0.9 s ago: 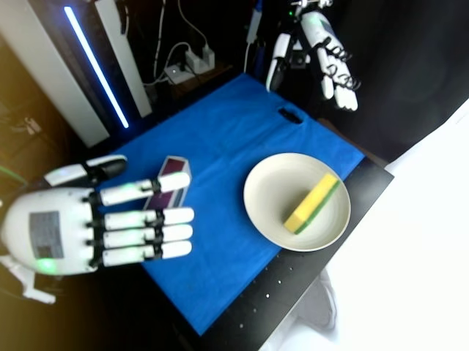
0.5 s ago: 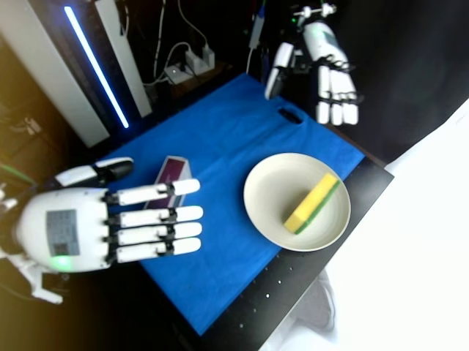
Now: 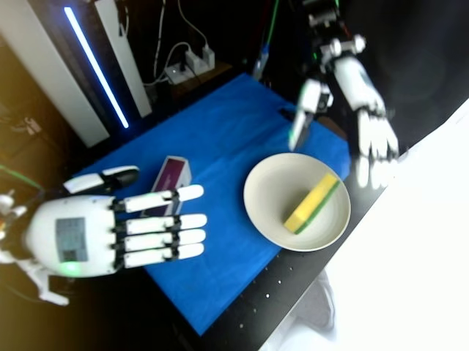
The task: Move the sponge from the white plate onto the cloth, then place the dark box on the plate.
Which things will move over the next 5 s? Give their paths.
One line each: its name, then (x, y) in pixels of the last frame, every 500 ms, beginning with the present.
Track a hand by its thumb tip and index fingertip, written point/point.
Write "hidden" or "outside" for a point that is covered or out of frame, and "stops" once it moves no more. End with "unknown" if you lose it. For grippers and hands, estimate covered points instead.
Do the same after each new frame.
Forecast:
yellow and green sponge: (312, 203) (312, 203) (305, 195) (281, 140) (241, 101) (237, 117) (243, 127) stops
dark purple box: (166, 190) (166, 190) (166, 190) (166, 190) (166, 190) (166, 190) (170, 183) (187, 147) (233, 136) (288, 171) (290, 199)
left robot hand: (137, 173)/(202, 190) (138, 166)/(207, 192) (142, 166)/(209, 183) (144, 164)/(210, 185) (145, 161)/(211, 173) (146, 176)/(211, 186) (158, 181)/(220, 185) (170, 143)/(226, 148) (216, 132)/(266, 136) (276, 154)/(331, 158) (252, 150)/(332, 160)
right robot hand: (293, 148)/(363, 185) (295, 175)/(348, 217) (314, 171)/(322, 198) (297, 121)/(303, 148) (250, 84)/(257, 107) (235, 94)/(262, 123) (232, 85)/(264, 113) (231, 81)/(265, 108) (230, 79)/(267, 106) stops

